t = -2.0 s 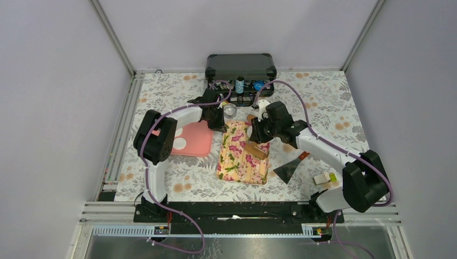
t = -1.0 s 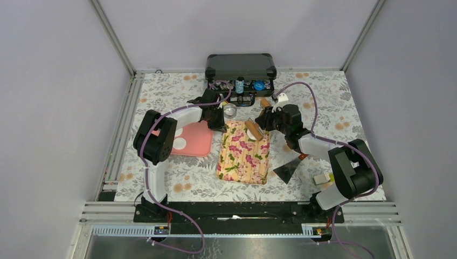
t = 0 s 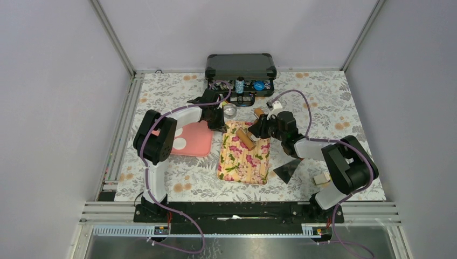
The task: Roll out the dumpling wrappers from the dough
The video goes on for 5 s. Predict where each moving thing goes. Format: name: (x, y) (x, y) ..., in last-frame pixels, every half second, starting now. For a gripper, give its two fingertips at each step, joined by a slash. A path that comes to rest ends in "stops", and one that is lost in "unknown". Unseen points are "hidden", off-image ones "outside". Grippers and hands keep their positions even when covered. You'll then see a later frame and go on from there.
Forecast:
wooden double-ended roller: (251, 129) (258, 116) (265, 115) (270, 123) (267, 123) (264, 124) (260, 124) (257, 124) (253, 128) (247, 136) (241, 144)
robot's right gripper: (250, 129)/(253, 128) (249, 130)/(252, 129) (266, 111)/(271, 110) (267, 124)/(271, 122) (265, 120)/(269, 119) (261, 124)/(265, 123) (256, 119)/(260, 117) (254, 123)/(258, 122) (250, 127)/(253, 125) (245, 133)/(248, 130) (239, 145)/(242, 142)

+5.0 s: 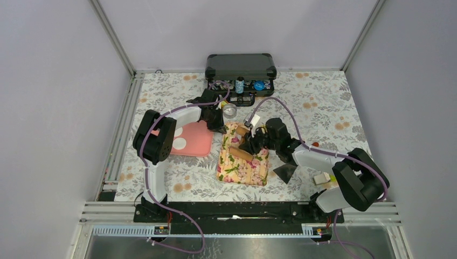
wooden double-ended roller: (241, 145) (242, 138) (243, 131) (244, 124) (243, 126) (241, 131) (241, 135) (245, 129) (249, 123) (248, 127) (247, 129)
robot's right gripper: (239, 146)/(242, 143) (240, 127)/(243, 124) (242, 123)/(245, 121) (243, 126)/(245, 124) (241, 128)/(244, 126) (240, 131)/(242, 129) (239, 142)/(241, 141) (245, 119)/(248, 117) (247, 124)/(250, 122) (247, 130)/(249, 128) (246, 131)/(249, 130)

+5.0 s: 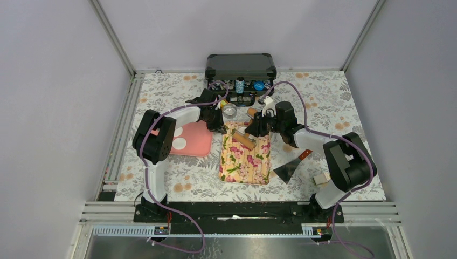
wooden double-ended roller: (247, 129) (246, 131) (247, 135) (247, 129) (244, 127) (243, 124) (250, 115) (257, 109) (257, 118) (250, 121) (246, 119)
white dough piece: (244, 135) (244, 135) (244, 133) (244, 131) (244, 132) (244, 132) (245, 131) (245, 130) (242, 131) (236, 137) (234, 139)
robot's right gripper: (246, 131)/(249, 130) (245, 133)/(248, 131) (246, 143)/(247, 141) (248, 112)/(251, 110) (245, 116)/(248, 114) (241, 130)/(243, 127) (243, 139)/(245, 137) (256, 108)/(259, 107) (255, 118)/(258, 118) (247, 123)/(250, 121) (247, 117)/(249, 115)

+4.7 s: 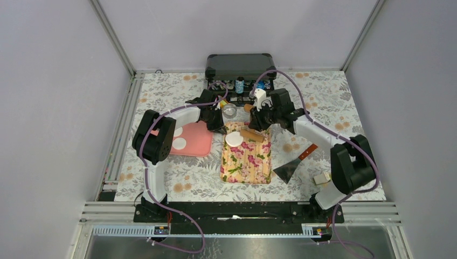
wooden double-ended roller: (251, 125) (241, 115) (241, 116) (240, 118) (239, 119) (240, 130) (241, 135) (242, 138) (240, 136) (234, 130) (235, 135)
robot's right gripper: (249, 126)/(252, 123) (240, 115)/(242, 113) (241, 127)/(243, 125) (253, 131)/(255, 128) (237, 122)/(238, 118) (239, 134)/(239, 130) (239, 138)/(239, 134) (241, 150)/(241, 147) (235, 128)/(236, 124) (232, 133)/(233, 130) (234, 137)/(235, 134)

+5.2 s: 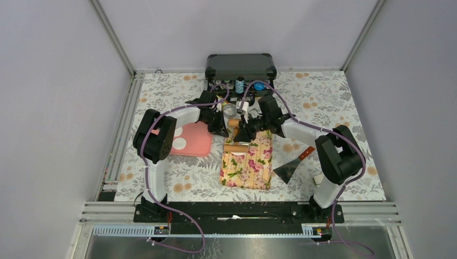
wooden double-ended roller: (236, 137) (236, 150) (236, 121) (235, 129) (236, 134) (238, 136) (240, 138) (243, 140) (244, 138) (243, 134) (242, 130)
robot's right gripper: (234, 141)/(235, 138) (236, 153)/(236, 150) (234, 124)/(236, 121) (233, 133)/(235, 131) (234, 137)/(237, 135) (235, 141)/(237, 139) (235, 148)/(237, 146) (241, 149)/(243, 147) (245, 141)/(247, 139) (238, 123)/(238, 120) (241, 133)/(239, 129)

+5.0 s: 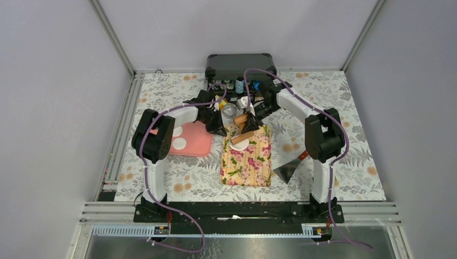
wooden double-ended roller: (242, 129) (242, 132) (245, 140) (247, 144) (239, 134) (238, 136) (240, 140) (242, 145) (242, 141) (238, 129) (237, 133)
white dough piece: (239, 143) (239, 143) (238, 143) (238, 143) (239, 144) (241, 148) (241, 149) (240, 150) (239, 149) (238, 151) (240, 156)
robot's right gripper: (241, 133)/(239, 129) (240, 135)/(238, 132) (245, 148)/(243, 145) (244, 142)/(242, 138) (233, 130)/(231, 126) (238, 142)/(236, 138) (239, 144)/(237, 141) (240, 149)/(238, 146) (243, 152)/(241, 149) (230, 124)/(229, 121) (234, 137)/(234, 134)

